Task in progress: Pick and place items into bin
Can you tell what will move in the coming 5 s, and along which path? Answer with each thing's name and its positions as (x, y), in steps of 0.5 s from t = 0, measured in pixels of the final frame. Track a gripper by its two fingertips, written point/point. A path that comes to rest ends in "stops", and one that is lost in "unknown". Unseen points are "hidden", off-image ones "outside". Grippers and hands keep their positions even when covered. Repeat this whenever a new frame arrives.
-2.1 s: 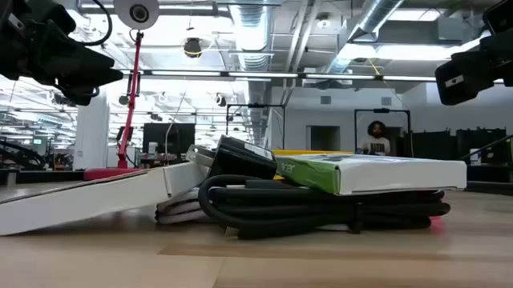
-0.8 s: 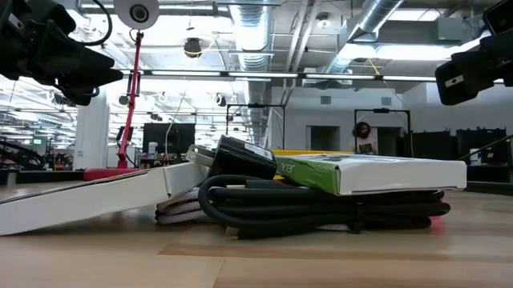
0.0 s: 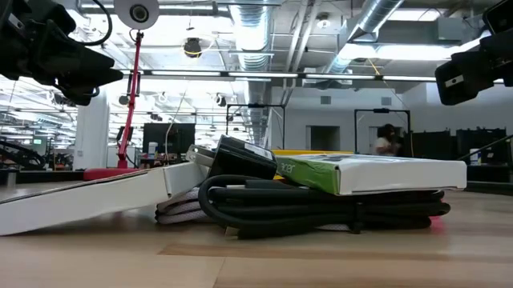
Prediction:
robot's left gripper: (122, 77)/(113, 67) (122, 77)/(113, 67) (122, 77)/(113, 67) (122, 77)/(113, 66) (110, 43)/(95, 24) (120, 52)/(104, 30) (147, 87)/(132, 71) (125, 124)/(101, 108) (143, 125)/(126, 113) (154, 124)/(138, 116) (142, 138)/(126, 130)

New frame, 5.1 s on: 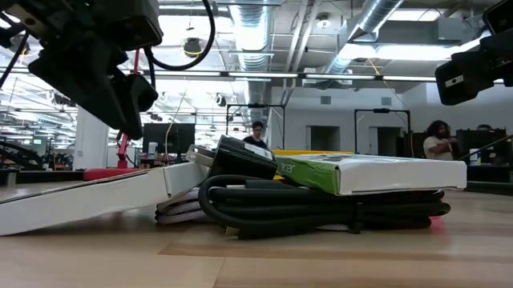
robot's left gripper: (141, 138)/(123, 129) (141, 137)/(120, 127) (148, 156)/(126, 144) (162, 155)/(142, 142) (167, 154)/(147, 142) (169, 154)/(149, 143) (182, 151)/(160, 135) (185, 176)/(161, 160) (176, 189)/(149, 170) (174, 190)/(147, 171) (174, 196)/(146, 176)

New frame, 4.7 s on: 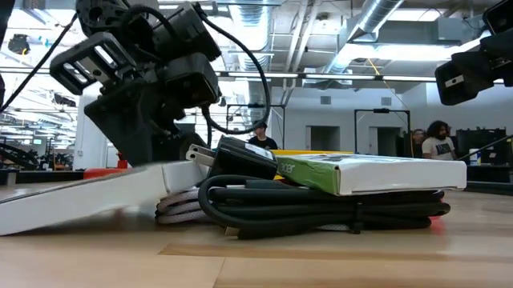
white cardboard box: (95, 195) (95, 195) (95, 195) (96, 195) (96, 194) (96, 189) (94, 190) (87, 198) (85, 201) (87, 199) (89, 198)
robot's left gripper: (174, 196)/(147, 177) (174, 196)/(146, 176) (174, 196)/(146, 176) (172, 201)/(144, 182) (175, 206)/(149, 186) (161, 199)/(159, 198) (153, 180)/(153, 180) (149, 162)/(149, 162) (151, 129)/(151, 129) (140, 128)/(137, 124) (115, 145)/(83, 116)

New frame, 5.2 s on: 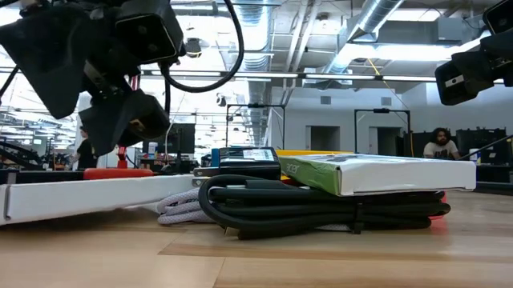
white cardboard box: (90, 198) (90, 197) (90, 196) (90, 196) (90, 200) (92, 204) (92, 203) (86, 204) (80, 206) (78, 180) (77, 169)
black power adapter: (244, 166) (244, 166) (244, 166) (244, 166) (244, 166) (242, 168) (238, 172) (233, 178) (227, 183) stops
green and white Acer box: (376, 174) (376, 174) (376, 174) (376, 174) (376, 174) (374, 174) (372, 175) (369, 175) stops
robot's left gripper: (101, 153)/(60, 120) (94, 111)/(39, 78) (101, 108)/(60, 103) (69, 171)/outside (44, 186)/outside (61, 203)/outside (39, 265)/outside (48, 267)/(47, 268) (16, 241)/(16, 242) (48, 156)/(48, 156) (84, 95)/(84, 95)

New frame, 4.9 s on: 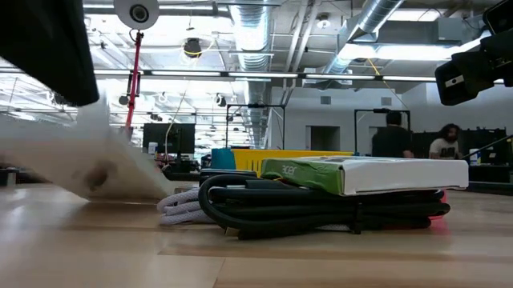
white cardboard box: (76, 160) (82, 205) (82, 205) (82, 205) (82, 204) (81, 202) (76, 189) (73, 159) (121, 125) (213, 92) (251, 90)
robot's left gripper: (81, 102)/(81, 102) (63, 114)/(63, 114) (64, 141)/(21, 158) (64, 207)/outside (28, 277)/(16, 286) (23, 279)/(23, 279) (33, 216)/(32, 216) (52, 169)/(52, 169) (120, 113)/(120, 113) (220, 85)/(220, 85) (258, 88)/(258, 88)

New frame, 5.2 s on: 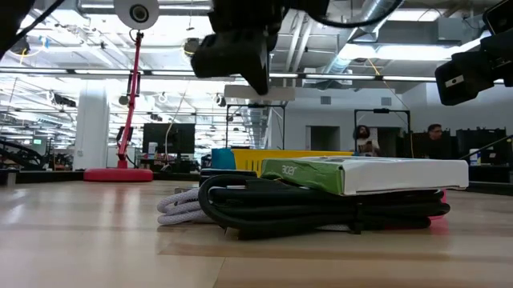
white cardboard box: (260, 93) (275, 98) (285, 98) (288, 108) (287, 124) (286, 141) hidden hidden hidden hidden hidden
robot's left gripper: (261, 94)/(261, 94) (272, 100)/(272, 100) (267, 102)/(267, 102) (263, 101)/(263, 101) (260, 105)/(260, 105) (261, 106)/(259, 106) (262, 105)/(258, 107) (246, 121)/(243, 123) (289, 50)/(286, 49) outside outside

